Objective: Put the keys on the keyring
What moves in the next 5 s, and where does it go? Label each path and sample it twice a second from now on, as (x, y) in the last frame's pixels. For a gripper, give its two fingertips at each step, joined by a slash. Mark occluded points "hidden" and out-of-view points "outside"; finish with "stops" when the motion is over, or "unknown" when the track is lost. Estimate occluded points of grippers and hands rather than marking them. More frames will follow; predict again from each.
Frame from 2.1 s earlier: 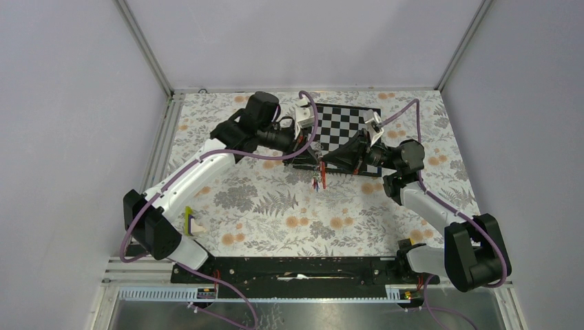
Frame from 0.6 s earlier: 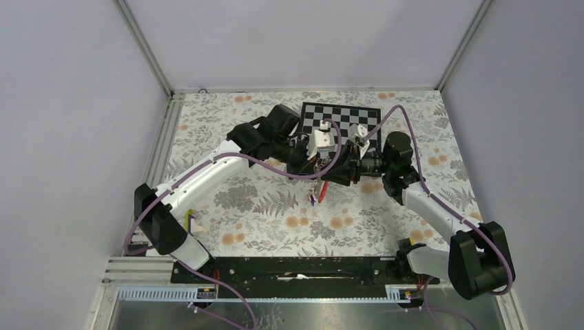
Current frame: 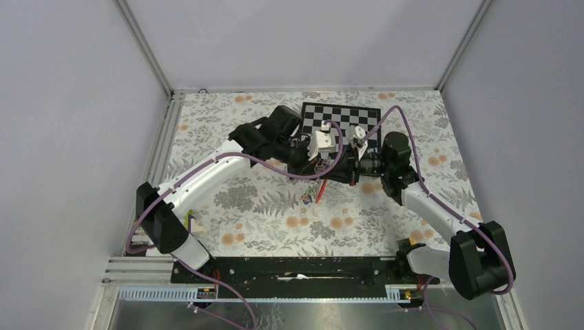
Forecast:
robot's left gripper: (317, 179)/(317, 179) (316, 162)/(317, 168) (318, 161)/(319, 167) (319, 163)/(320, 169) (320, 164)/(321, 169) (322, 167)/(322, 167) (312, 176)/(312, 176) (312, 174)/(312, 174) (314, 176)/(314, 176) (311, 168)/(312, 175) (310, 162)/(311, 171)
robot's right gripper: (319, 175)/(319, 175) (320, 164)/(320, 164) (322, 162)/(322, 162) (322, 161)/(322, 161) (322, 162)/(322, 162) (323, 163)/(323, 162) (323, 171)/(324, 158) (319, 178)/(319, 168) (316, 177)/(316, 174) (318, 170)/(318, 170) (320, 166)/(320, 166)

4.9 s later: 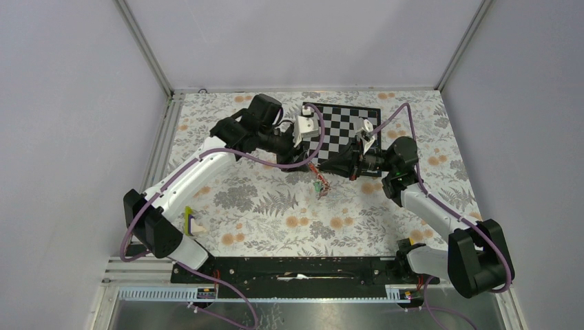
robot's left gripper: (308, 160)/(310, 170) (310, 160)/(311, 170) (313, 159)/(314, 169) (315, 160)/(316, 170) (316, 154)/(317, 165) (312, 159)/(313, 168) (313, 163)/(314, 172) (316, 166)/(317, 176) (316, 169)/(317, 173) (318, 171)/(318, 172) (318, 176)/(318, 176)

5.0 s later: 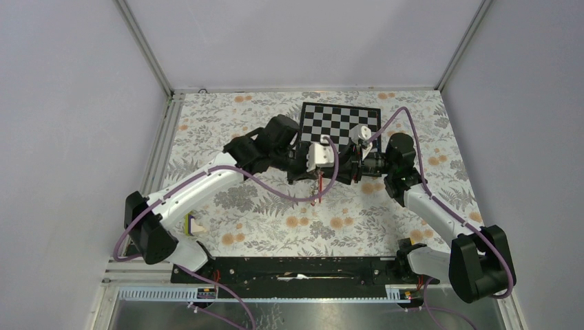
robot's right gripper: (322, 174)/(323, 166) (326, 175)/(326, 166) (323, 176)/(323, 167) (322, 180)/(322, 172) (320, 182)/(320, 176) (319, 180)/(319, 180) (320, 171)/(320, 171) stops

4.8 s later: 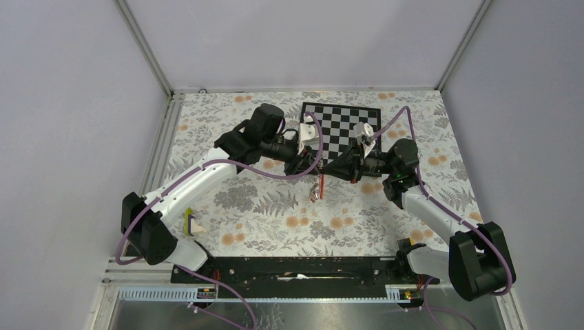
keyring with red tag and keys: (318, 185) (319, 185) (315, 190) (314, 188) (304, 183) (271, 185) (259, 186) (257, 188) stops
robot's left gripper: (319, 169)/(319, 172) (319, 171)/(319, 171) (314, 177)/(314, 177) (311, 174)/(311, 174) (294, 172)/(294, 172) (255, 173)/(255, 173) (247, 178)/(247, 178) stops
robot's right gripper: (320, 169)/(320, 169) (321, 169)/(321, 169) (322, 180)/(322, 168) (322, 181)/(322, 169) (320, 170)/(324, 154) (293, 152)/(301, 140) (279, 144)/(286, 132) (283, 156)/(285, 144) (281, 156)/(282, 148) (279, 159)/(280, 151) (277, 153)/(277, 144)

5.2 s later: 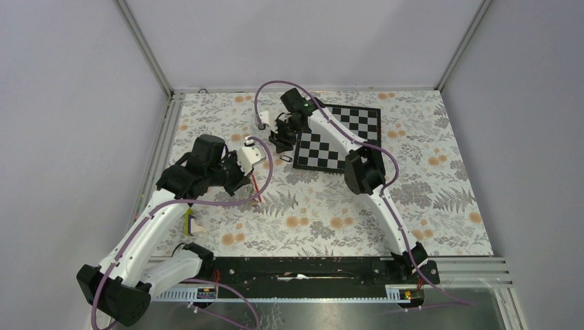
key with black tag: (286, 159) (286, 159) (286, 159) (286, 158) (285, 158) (283, 159) (285, 163) (306, 186) (325, 205) stops
robot's right gripper: (277, 153)/(277, 145) (277, 160)/(276, 153) (278, 161)/(277, 155) (280, 159)/(279, 155) (279, 157)/(279, 157) (276, 159)/(276, 159) (276, 160)/(276, 160) (311, 197)/(311, 197) (318, 200)/(319, 198) (317, 201)/(319, 193) (317, 204)/(317, 198)

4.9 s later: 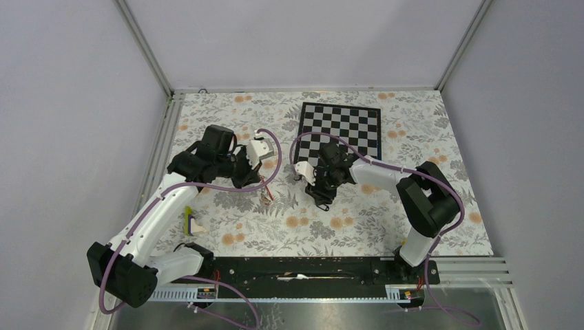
keyring with red tag and keys: (266, 191) (266, 191) (272, 192) (281, 193) (289, 194) (299, 193) (303, 193) stops
key with black tag: (322, 206) (322, 206) (318, 201) (313, 195) (308, 189) hidden hidden hidden hidden hidden hidden
robot's left gripper: (260, 180)/(260, 180) (260, 180)/(260, 180) (260, 180)/(260, 180) (262, 181)/(262, 181) (281, 181)/(281, 181) (301, 182)/(301, 182) stops
robot's right gripper: (317, 204)/(318, 196) (316, 203)/(316, 200) (316, 203)/(316, 203) (314, 200)/(314, 200) (313, 185)/(313, 185) (310, 180)/(310, 180) stops

